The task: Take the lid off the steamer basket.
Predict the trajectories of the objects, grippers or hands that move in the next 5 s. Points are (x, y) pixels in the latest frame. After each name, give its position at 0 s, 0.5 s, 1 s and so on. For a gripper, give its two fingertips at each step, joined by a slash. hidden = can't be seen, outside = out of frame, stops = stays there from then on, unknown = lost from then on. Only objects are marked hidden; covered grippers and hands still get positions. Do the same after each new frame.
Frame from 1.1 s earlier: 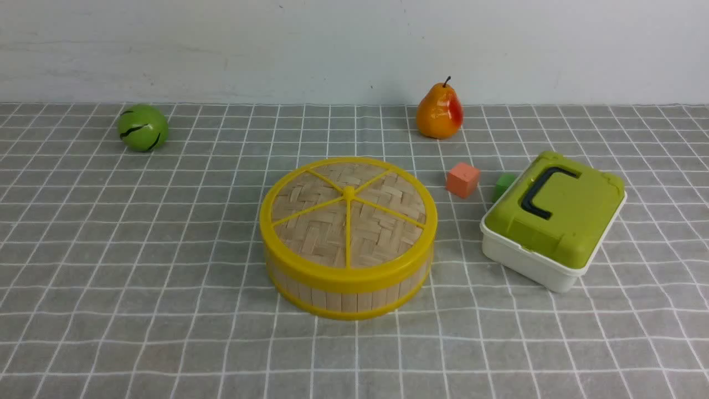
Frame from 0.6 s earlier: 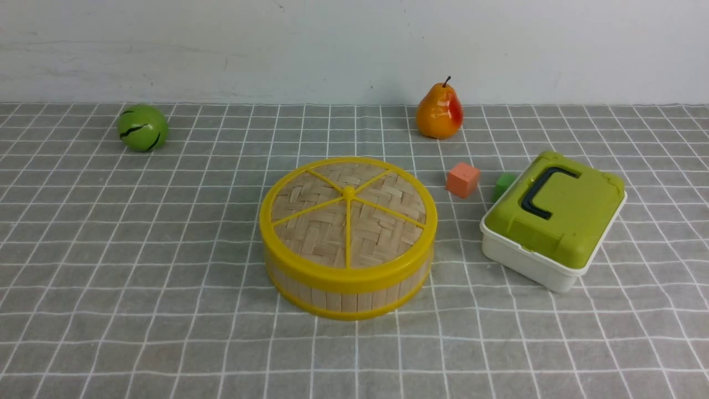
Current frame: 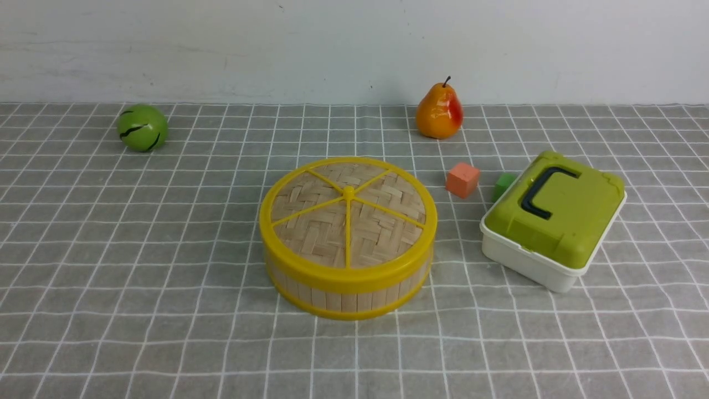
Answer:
yellow-rimmed woven steamer lid: (349, 219) (349, 219) (349, 219) (349, 219) (349, 219) (349, 219) (349, 219) (349, 219) (349, 219) (268, 148) (127, 98)
robot's left gripper: outside outside outside outside (197, 109)/(197, 109) (347, 144)/(348, 144) (339, 180)/(366, 190) (339, 185)/(362, 194) (343, 193)/(352, 197) (298, 97)/(309, 100) (75, 62)/(89, 62)

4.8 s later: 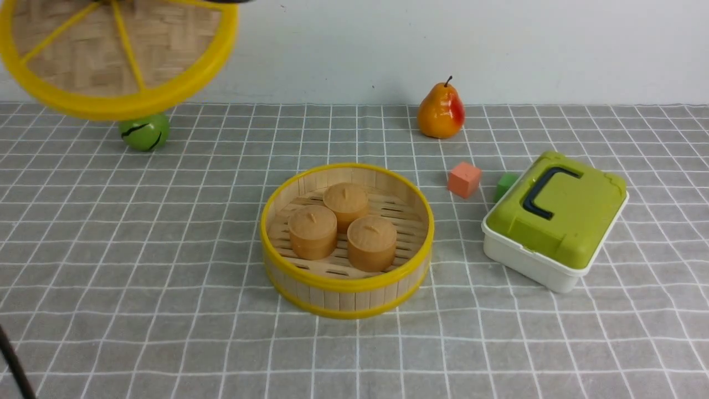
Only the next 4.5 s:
yellow-rimmed woven steamer lid: (117, 35) (146, 223) (157, 244) stops
robot's left gripper: outside (132, 193)/(143, 192) (137, 210)/(161, 205) (87, 52)/(102, 49) (9, 308)/(9, 308) outside outside outside stops

